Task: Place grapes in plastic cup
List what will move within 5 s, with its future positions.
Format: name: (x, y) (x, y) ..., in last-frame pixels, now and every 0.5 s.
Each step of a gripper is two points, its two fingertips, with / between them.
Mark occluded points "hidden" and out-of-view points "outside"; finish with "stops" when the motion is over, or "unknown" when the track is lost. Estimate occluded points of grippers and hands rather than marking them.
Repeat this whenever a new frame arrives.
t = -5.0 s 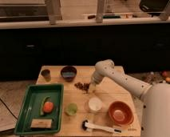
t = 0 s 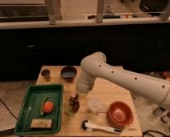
bunch of purple grapes: (74, 103) (75, 104) (75, 105) (75, 105) (75, 106) (75, 107) (75, 108) (75, 109) (75, 109) (76, 110) (76, 111)
robot's right gripper: (78, 99)/(77, 98) (77, 101)/(76, 100) (77, 103)/(76, 101) (77, 104)/(75, 102) (76, 105)/(75, 104) (77, 106)/(75, 104) (77, 107)/(76, 105) (78, 108)/(76, 106) (79, 109)/(76, 106) (80, 109)/(77, 106) (81, 109)/(78, 106)

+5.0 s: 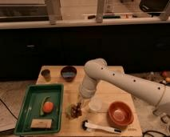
bunch of purple grapes: (76, 111) (76, 111) (77, 111) (78, 111) (78, 111) (79, 111) (80, 111) (80, 111) (81, 111) stops
robot's right gripper: (81, 109)/(78, 106) (82, 109)/(80, 106) (83, 109)/(81, 106) (84, 109)/(82, 106) (84, 109)/(82, 106) (85, 109)/(83, 106) (85, 109)/(83, 106) (86, 109)/(84, 106) (87, 109)/(85, 106) (87, 109)/(86, 106) (88, 109)/(86, 106)

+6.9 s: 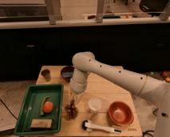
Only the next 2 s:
robot's right gripper: (73, 106)/(72, 105) (73, 105)/(72, 104) (76, 108)/(67, 103) (80, 109)/(62, 99) (81, 109)/(62, 99)

